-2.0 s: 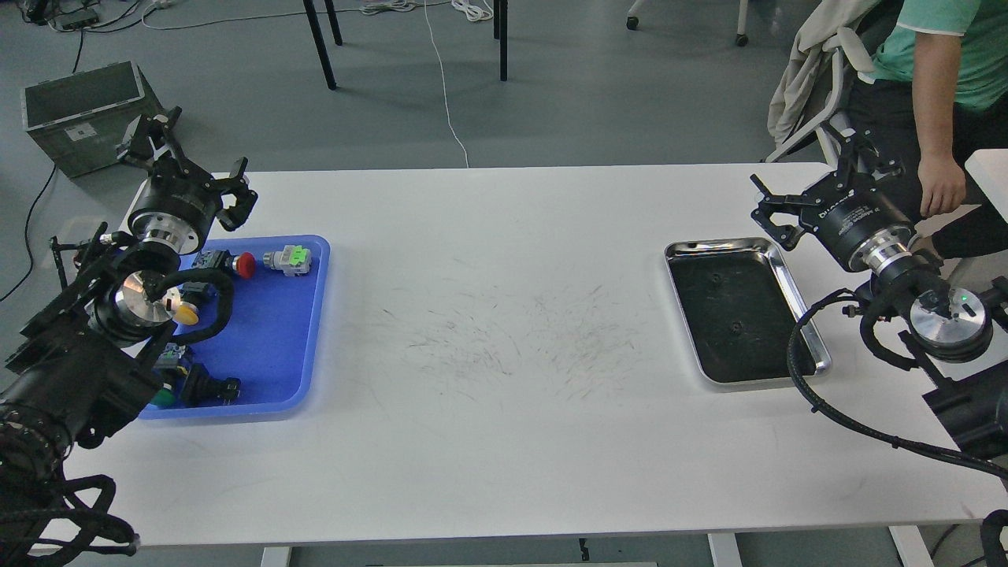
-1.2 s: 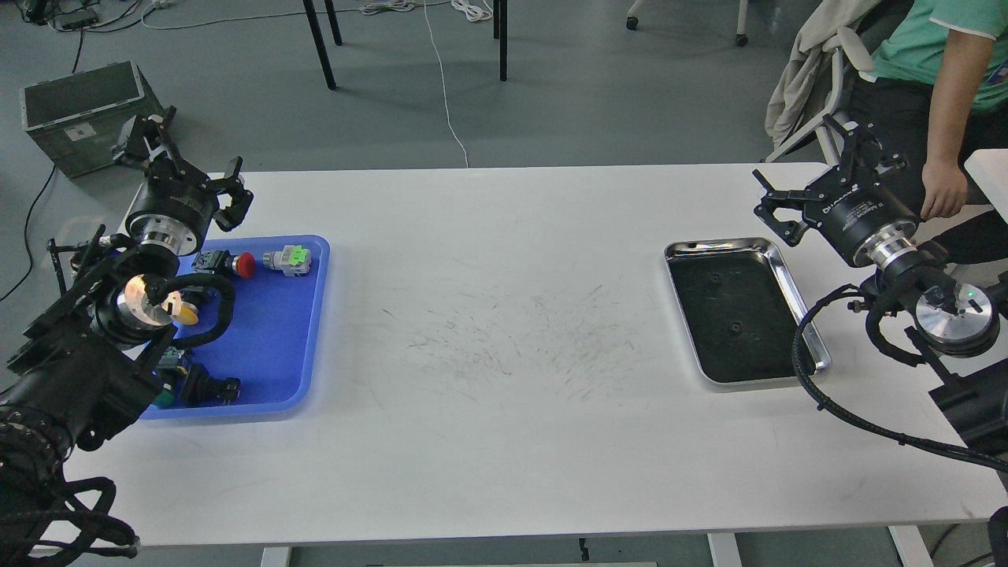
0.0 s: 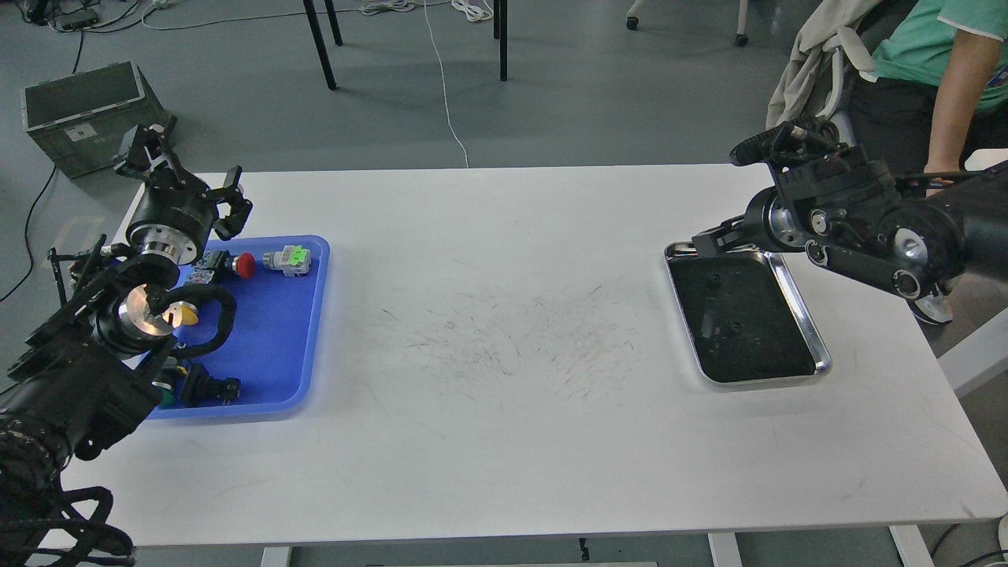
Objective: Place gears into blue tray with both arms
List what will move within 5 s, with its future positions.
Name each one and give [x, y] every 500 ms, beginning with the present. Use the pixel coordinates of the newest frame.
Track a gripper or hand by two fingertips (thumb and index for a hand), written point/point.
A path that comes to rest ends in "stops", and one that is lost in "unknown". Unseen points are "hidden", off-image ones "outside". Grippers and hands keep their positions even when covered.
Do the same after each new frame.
small black gear: [715, 280] [715, 280] hidden hidden [693, 272] [632, 181] [510, 232] [482, 311] [461, 365] hidden [488, 342]
robot's left gripper: [176, 123]/[237, 166] [179, 125]/[240, 168] [181, 122]/[241, 166] [177, 120]/[238, 164] [176, 120]/[237, 164] [178, 114]/[240, 158] [176, 110]/[238, 155] [177, 110]/[239, 155] [180, 107]/[242, 152] [173, 106]/[235, 151] [174, 51]/[235, 107]
robot's right gripper: [709, 240]/[769, 216] [698, 273]/[754, 252] [697, 282]/[740, 268] [703, 282]/[716, 278] [715, 273]/[716, 273] [651, 149]/[653, 149] [529, 219]/[530, 218] [475, 307]/[477, 307] [440, 366]/[480, 348] [433, 310]/[484, 298] [469, 115]/[504, 159]

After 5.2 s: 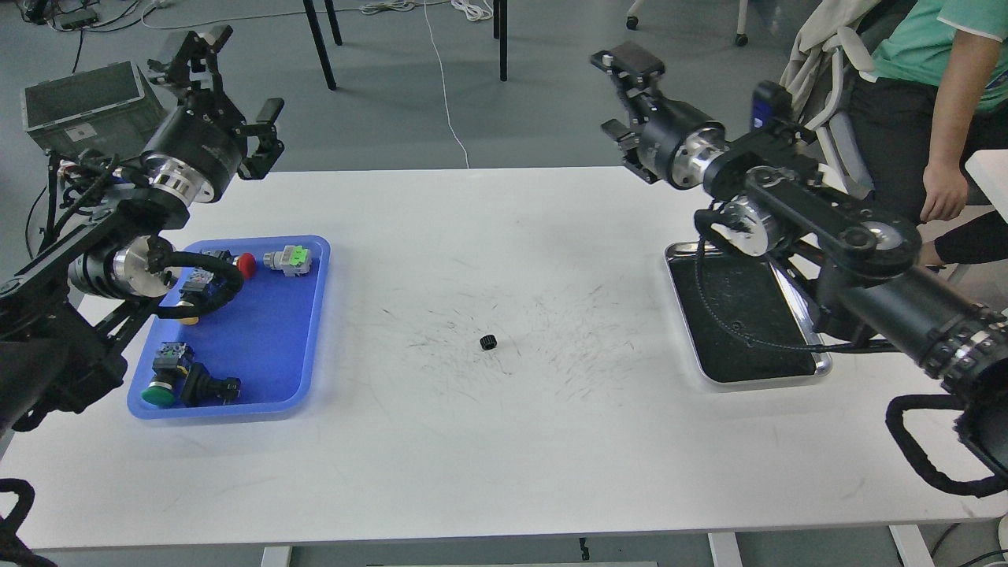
small black gear: [488, 342] [488, 342] hidden [488, 342] [488, 342] [488, 342] [434, 260] [355, 199] [260, 242] [260, 277] [256, 308]
robot's left gripper: [232, 32]/[280, 97] [442, 145]/[424, 187] [526, 304]/[482, 277] [530, 347]/[489, 307] [512, 346]/[477, 316] [509, 347]/[488, 328] [491, 333]/[489, 331] [352, 166]/[349, 166] [263, 243]/[261, 246] [251, 280]/[248, 288] [242, 251]/[225, 300]
robot's right gripper: [606, 56]/[611, 119] [858, 92]/[801, 149] [876, 133]/[815, 182] [882, 147]/[822, 196] [878, 150]/[818, 199] stops

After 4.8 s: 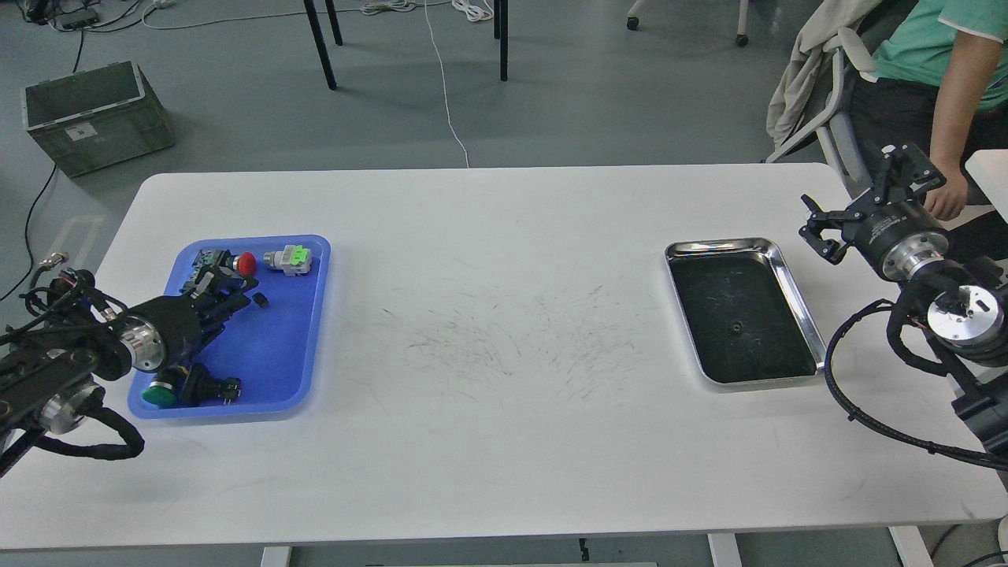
small black gear: [260, 299] [250, 323] stops
small black gear: [736, 329] [736, 329] [736, 329] [736, 329] [736, 329] [736, 329] [736, 329] [736, 330] [736, 326] [723, 263] [611, 124]
robot's left gripper: [252, 264]/[235, 312] [212, 204]/[198, 255] [213, 22]/[237, 90] [189, 42]/[240, 103] [186, 52]/[241, 109] stops
robot's right gripper: [872, 147]/[813, 195] [873, 146]/[813, 195] [876, 131]/[814, 181] [894, 35]/[832, 108] [767, 167]/[816, 198] [751, 304]/[813, 305] [727, 325]/[783, 321] [721, 327]/[764, 322] [747, 332]/[753, 331] [744, 277]/[745, 277] [635, 68]/[636, 68]

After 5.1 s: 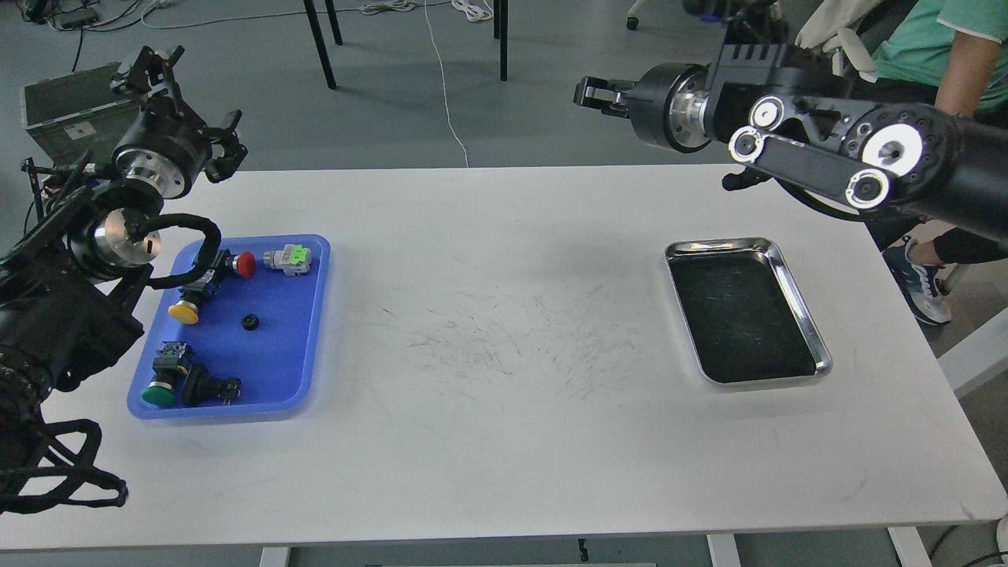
small black gear: [586, 93] [526, 212] [504, 271] [479, 325] [461, 362] [457, 370] stops
human hand on the left: outside [965, 181]/[958, 202] [879, 67]/[860, 86] [880, 65]/[860, 82] [878, 64]/[858, 80] [874, 63]/[854, 77] [920, 78]/[911, 93] [984, 99]/[989, 115] [996, 102]/[1000, 122] [1000, 98]/[989, 120] [1005, 89]/[999, 111]
robot's left gripper: [182, 53]/[237, 111] [179, 50]/[235, 107] [180, 51]/[236, 108] [177, 48]/[233, 105] [175, 49]/[231, 107] [174, 52]/[230, 109] [215, 37]/[259, 99] [370, 98]/[354, 152] [444, 274]/[395, 263] [467, 358]/[425, 314] [489, 378]/[459, 348]
robot's right gripper: [596, 91]/[597, 91] [535, 205]/[536, 205] [507, 265]/[509, 266] [479, 331]/[482, 331] [452, 357]/[474, 359] [440, 315]/[483, 325] [486, 128]/[512, 172] [818, 31]/[758, 86] [876, 107]/[807, 149] [865, 148]/[795, 183] [863, 148]/[793, 183]

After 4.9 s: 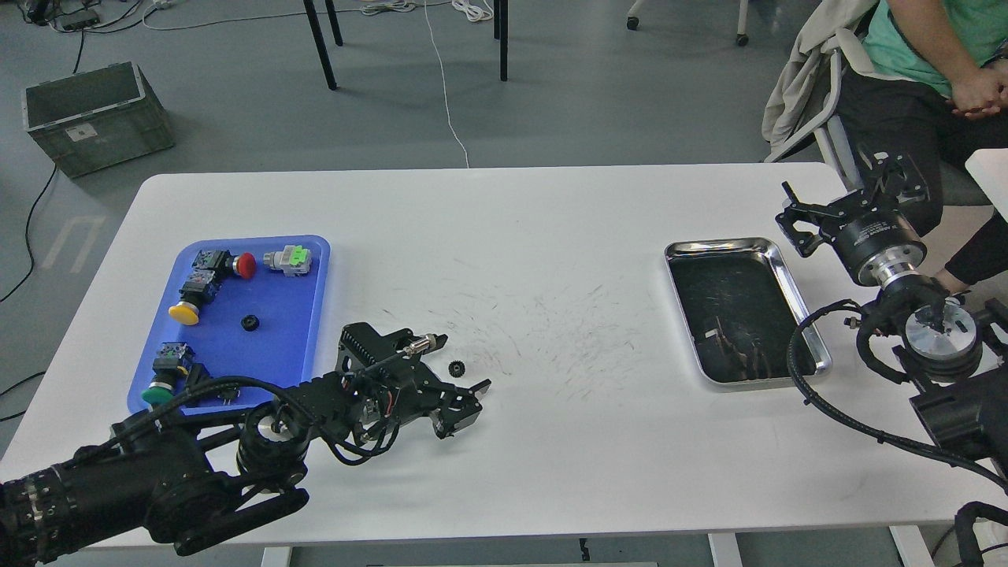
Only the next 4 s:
small black gear: [457, 370] [457, 370] [416, 268] [294, 240] [263, 323] [260, 346] stops
robot's left gripper: [489, 382]/[453, 345] [469, 375]/[461, 367] [440, 290]/[436, 287] [288, 249]/[283, 247] [271, 337]/[265, 335] [288, 343]/[229, 332] [244, 182]/[179, 180] [226, 32]/[246, 102] [200, 81]/[257, 132]
robot's right gripper: [862, 149]/[793, 184] [863, 150]/[794, 185] [865, 148]/[795, 183] [873, 145]/[802, 180] [895, 149]/[823, 184] [899, 150]/[827, 185] [885, 150]/[813, 186] [830, 120]/[765, 163] [800, 113]/[735, 157]

